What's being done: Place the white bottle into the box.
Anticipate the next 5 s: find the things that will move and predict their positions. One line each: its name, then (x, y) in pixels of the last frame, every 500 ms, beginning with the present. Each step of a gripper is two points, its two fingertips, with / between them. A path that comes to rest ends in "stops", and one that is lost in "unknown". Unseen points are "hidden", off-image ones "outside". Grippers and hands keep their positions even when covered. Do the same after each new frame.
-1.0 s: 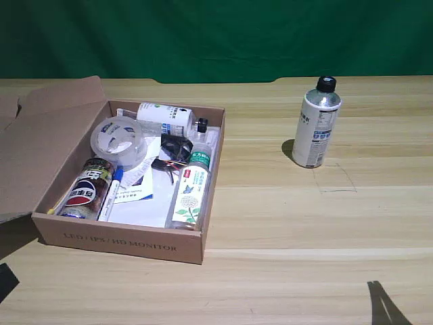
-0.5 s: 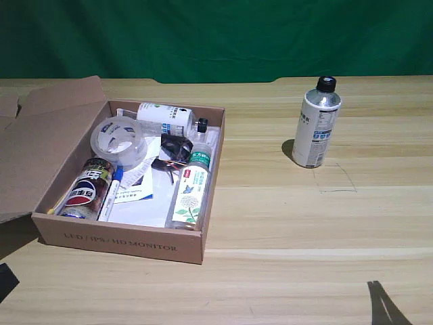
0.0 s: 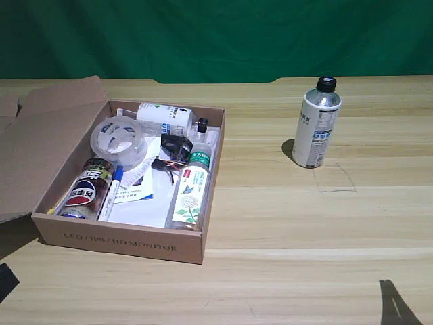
white bottle with black cap: (317, 125) (317, 125) (317, 125) (317, 125) (317, 125) (317, 125) (317, 124) (318, 115) (309, 117) (233, 137) (157, 157)
gripper: outside (419, 212)/outside (401, 175)/outside (355, 139)/(395, 133) (316, 109)/(350, 108) (303, 107)/(337, 107) (301, 122)/(333, 122) (301, 123)/(330, 124) (291, 123)/(317, 122) (174, 105)/(203, 94) (120, 176)/(145, 161)

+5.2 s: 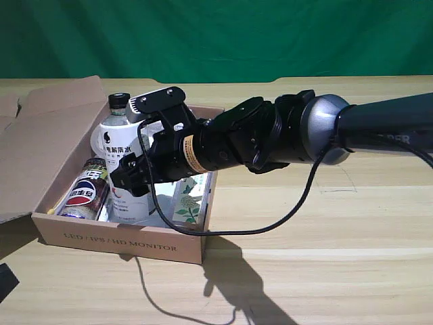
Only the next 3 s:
white bottle with black cap: (127, 165) (126, 176) (126, 186) stops
gripper: (115, 178)/(146, 161) (114, 111)/(152, 95) outside outside outside outside outside

